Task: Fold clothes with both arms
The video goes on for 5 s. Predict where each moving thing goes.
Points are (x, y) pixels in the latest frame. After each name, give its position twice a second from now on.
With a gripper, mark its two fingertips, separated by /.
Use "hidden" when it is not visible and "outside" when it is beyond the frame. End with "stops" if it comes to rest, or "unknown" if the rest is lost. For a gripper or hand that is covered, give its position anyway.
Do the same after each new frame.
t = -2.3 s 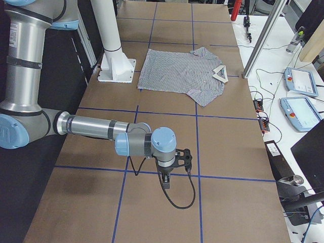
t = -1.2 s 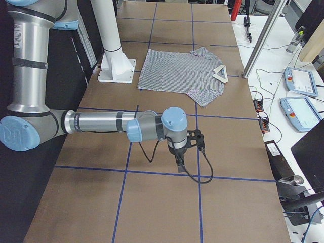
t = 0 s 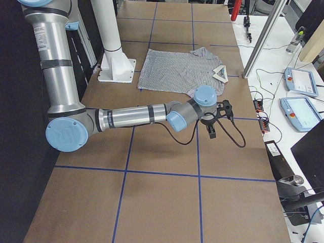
robot's left gripper: outside outside/(197, 3) outside/(197, 3) outside/(197, 3) outside/(196, 3) outside/(196, 3) outside/(196, 3) outside/(196, 3) (201, 0)/(196, 3) (201, 0)/(196, 4) (201, 8)/(197, 12)
robot's right gripper: (208, 115)/(212, 130) (209, 100)/(210, 111) (207, 100)/(207, 107) (204, 102)/(205, 109) (203, 104)/(204, 110) (203, 105)/(203, 107) (205, 100)/(205, 100) (205, 83)/(205, 83) (205, 76)/(205, 76) (204, 73)/(203, 77) (207, 72)/(207, 80)

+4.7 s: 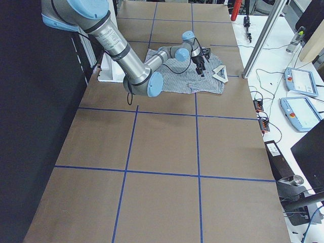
robot's left gripper: (201, 2)/(195, 5) (202, 12)/(199, 16) (204, 30)/(203, 33) (205, 42)/(205, 45) (203, 47)/(203, 50) (203, 48)/(203, 50) (203, 49)/(203, 49) (206, 51)/(206, 51) (203, 59)/(203, 59) (202, 57)/(203, 61) (195, 48)/(194, 53)
robot's right gripper: (204, 71)/(203, 77) (208, 76)/(209, 85) (207, 91)/(211, 102) (206, 94)/(211, 106) (206, 95)/(211, 107) (206, 96)/(211, 108) (206, 96)/(211, 108) (206, 96)/(211, 108) (206, 96)/(211, 108) (206, 95)/(210, 107) (190, 85)/(190, 97)

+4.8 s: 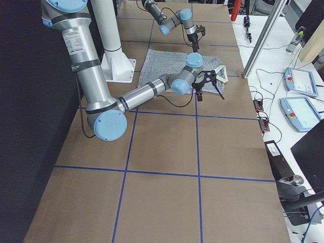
robot's left gripper: (199, 51)/(198, 57) (187, 45)/(185, 50) (168, 46)/(166, 50) (156, 47)/(155, 50) (153, 48)/(152, 51) (152, 49)/(151, 52) stops
robot's right gripper: (200, 89)/(202, 101) (170, 79)/(168, 89) (148, 74)/(145, 83) (145, 74)/(142, 82) (145, 74)/(142, 83) (145, 74)/(142, 83) (145, 74)/(142, 83) (144, 76)/(141, 85) (142, 82)/(140, 88) (141, 84)/(139, 90) (141, 86)/(139, 89)

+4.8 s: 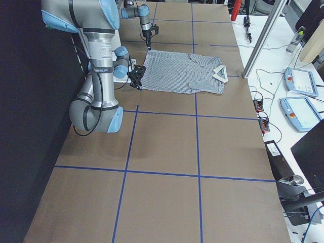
striped polo shirt: (182, 72) (177, 70) (172, 67) (167, 65) (172, 68) (177, 70) (179, 70) stops
robot's left gripper: (150, 51)/(150, 51) (150, 51)/(150, 51) (148, 46)/(148, 46) (140, 25)/(140, 25) (147, 28)/(147, 28) (166, 30)/(166, 31) (184, 36)/(184, 36) (193, 42)/(193, 42) (193, 48)/(193, 48) (192, 48)/(192, 50) (186, 42)/(184, 47)
robot's right gripper: (141, 85)/(139, 90) (141, 87)/(141, 87) (142, 83)/(141, 83) (133, 69)/(133, 69) (140, 64)/(140, 64) (168, 66)/(168, 66) (188, 75)/(188, 75) (195, 83)/(195, 83) (196, 87)/(196, 87) (197, 86)/(196, 88) (201, 84)/(201, 92)

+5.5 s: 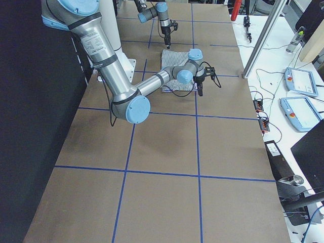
striped polo shirt: (181, 71) (181, 71) (183, 69) (185, 66) (188, 63) (192, 61) (198, 58) (202, 57) (202, 58) (202, 58) (201, 61)
robot's left gripper: (171, 45)/(169, 49) (164, 51)/(164, 53) (164, 53)/(164, 53) (166, 52)/(166, 52) (186, 45)/(186, 45) (210, 43)/(210, 43) (217, 40)/(217, 40) (219, 32)/(216, 38) stops
robot's right gripper: (201, 86)/(201, 96) (201, 86)/(201, 96) (201, 87)/(201, 96) (201, 87)/(201, 96) (201, 87)/(201, 96) (201, 87)/(202, 96) (202, 86)/(202, 96) (204, 77)/(202, 85) (205, 67)/(202, 72) (203, 69)/(200, 74) (201, 71)/(200, 74)

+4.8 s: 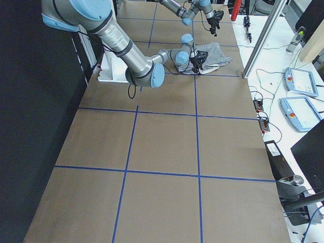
striped polo shirt: (202, 59) (199, 63) (195, 68) (192, 73) stops
robot's right gripper: (202, 70)/(199, 75) (201, 71)/(200, 72) (192, 79)/(192, 79) (182, 87)/(182, 87) (181, 85)/(180, 87) (175, 75)/(173, 84) (165, 72)/(164, 79) (162, 76)/(163, 78) stops

